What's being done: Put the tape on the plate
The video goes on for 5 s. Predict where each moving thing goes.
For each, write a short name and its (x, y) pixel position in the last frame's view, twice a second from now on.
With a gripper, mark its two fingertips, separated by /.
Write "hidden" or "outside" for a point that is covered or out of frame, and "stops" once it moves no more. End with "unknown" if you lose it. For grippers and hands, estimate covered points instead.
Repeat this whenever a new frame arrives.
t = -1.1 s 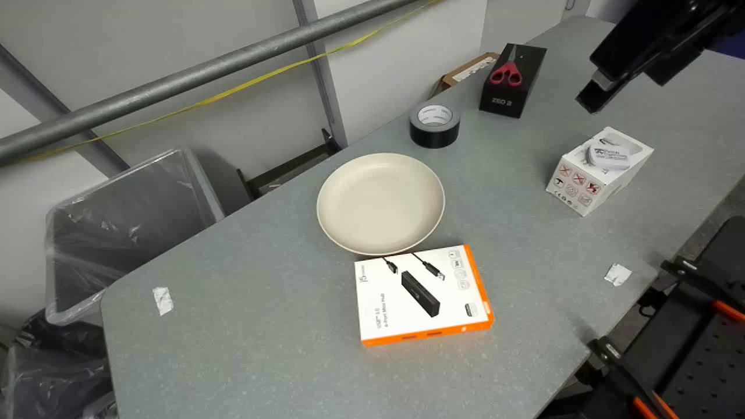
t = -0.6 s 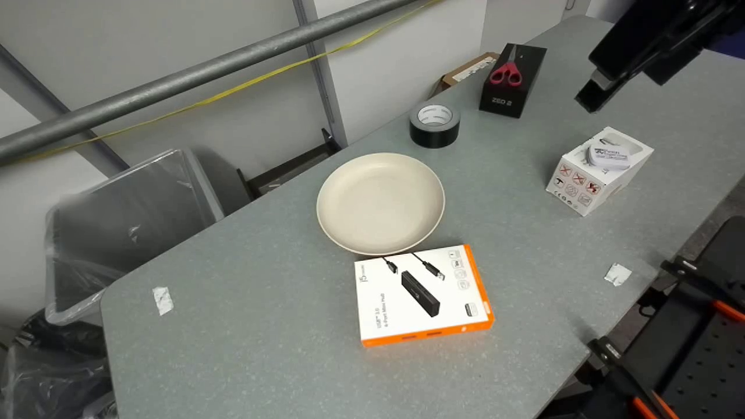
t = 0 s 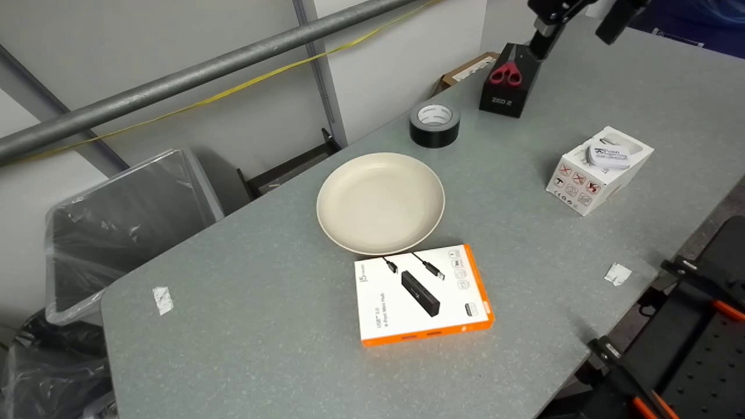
black tape roll: (434, 126) (434, 126) (434, 126) (434, 126) (434, 126) (434, 126) (434, 126) (432, 123) (415, 116) (386, 130) (387, 186)
black robot gripper: (538, 54)/(605, 38) (494, 57)/(558, 45) (471, 54)/(527, 40) (434, 83)/(480, 69) (426, 89)/(470, 76) (416, 109)/(458, 97) (408, 127)/(443, 114) (408, 130)/(426, 120) (391, 120)/(400, 114) (360, 139)/(369, 132) (363, 200)/(372, 193)

